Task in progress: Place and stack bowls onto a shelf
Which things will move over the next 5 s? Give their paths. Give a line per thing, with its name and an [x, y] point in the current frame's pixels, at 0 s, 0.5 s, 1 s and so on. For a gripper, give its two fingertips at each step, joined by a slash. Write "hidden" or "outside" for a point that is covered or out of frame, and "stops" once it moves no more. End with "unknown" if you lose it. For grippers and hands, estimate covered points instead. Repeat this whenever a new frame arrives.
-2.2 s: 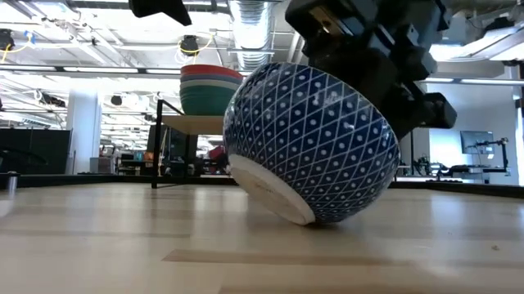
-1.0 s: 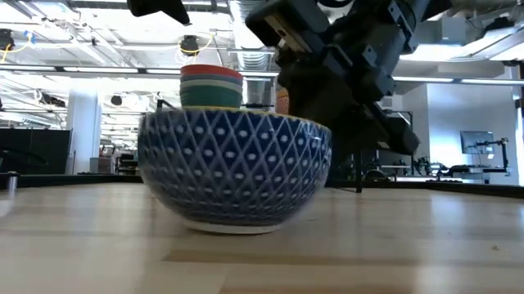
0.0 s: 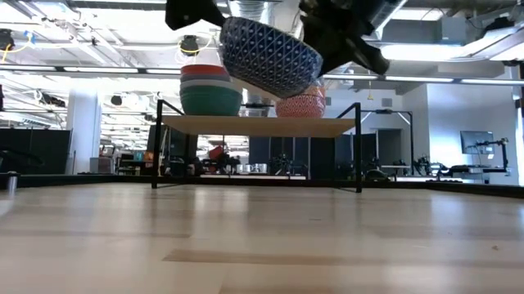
blue lattice-patterned bowl: [271, 58] [268, 67] [266, 76] [270, 105] [282, 165] [285, 176] [285, 176] [285, 176] [285, 176] [260, 172] [272, 96]
robot's left gripper: [226, 23]/outside [231, 54]/[238, 36] [236, 54]/[236, 54] [236, 91]/[238, 88] [223, 148]/[225, 144] [227, 137]/[229, 132] [249, 131]/[254, 123] [248, 151]/[255, 143] [257, 158]/[262, 152] [254, 179]/[255, 179] [275, 104]/[275, 103]
robot's right gripper: [297, 81]/[299, 82] [286, 62]/[288, 63] [289, 54]/[292, 56] [294, 107]/[296, 108] [320, 158]/[323, 158] [320, 162]/[330, 163] [329, 105]/[351, 115] [364, 2]/[378, 25] outside outside outside

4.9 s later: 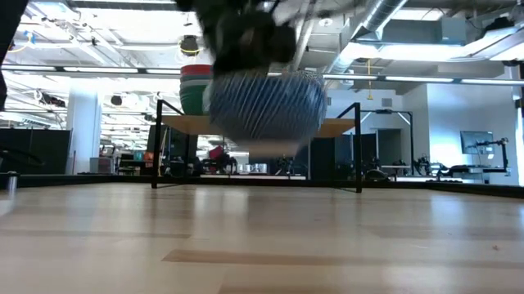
blue lattice-patterned bowl: [268, 113] [287, 31] [289, 52] [291, 61] [294, 63] [293, 81] [293, 81] [294, 82] [294, 82] [293, 81] [294, 77]
robot's left gripper: [262, 138]/[262, 137] [281, 39]/[281, 38] [278, 62]/[278, 62] [288, 59]/[288, 59] [288, 66]/[289, 66] [289, 75]/[292, 73] [291, 66]/[294, 64] [271, 67]/[274, 64] [271, 72]/[273, 70] [273, 72]/[275, 70] [277, 79]/[279, 77]
robot's right gripper: outside outside outside outside outside outside [319, 28]/[328, 36] [300, 53]/[308, 61] [310, 66]/[318, 72] [311, 49]/[318, 57] [307, 48]/[314, 56]

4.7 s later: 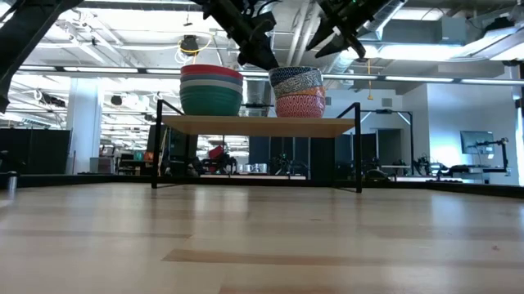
robot's left gripper: [276, 71]/[278, 69] [277, 81]/[279, 80] [285, 73]/[288, 70] [284, 75]/[286, 72] [279, 67]/[281, 65] [271, 72]/[273, 70] [274, 72]/[276, 70] [273, 75]/[275, 73] [277, 67]/[280, 65] [267, 32]/[268, 30] outside
robot's right gripper: [309, 50]/[316, 58] [307, 47]/[313, 55] [308, 58]/[315, 65] [321, 67]/[330, 73] [325, 76]/[334, 82] [321, 73]/[330, 78] [321, 78]/[330, 83] [324, 77]/[333, 82] [325, 48]/[333, 55] [318, 19]/[321, 24] outside

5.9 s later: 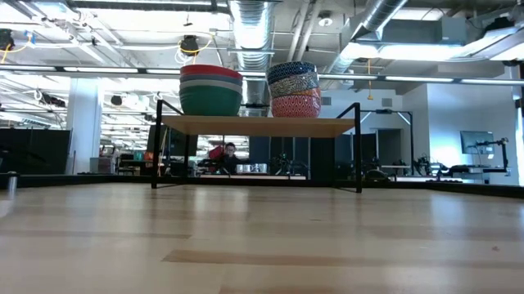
robot's left gripper: outside [146, 4]/[146, 4] [155, 23]/[155, 23] [149, 30]/[149, 30] [130, 29]/[130, 29] [127, 46]/[127, 46] [131, 62]/[131, 62] [132, 72]/[132, 72] stops
robot's right gripper: outside outside outside [401, 19]/[401, 19] [411, 31]/[411, 31] [420, 44]/[420, 44] [426, 49]/[426, 49] [439, 39]/[438, 40] [438, 57]/[435, 60] stops

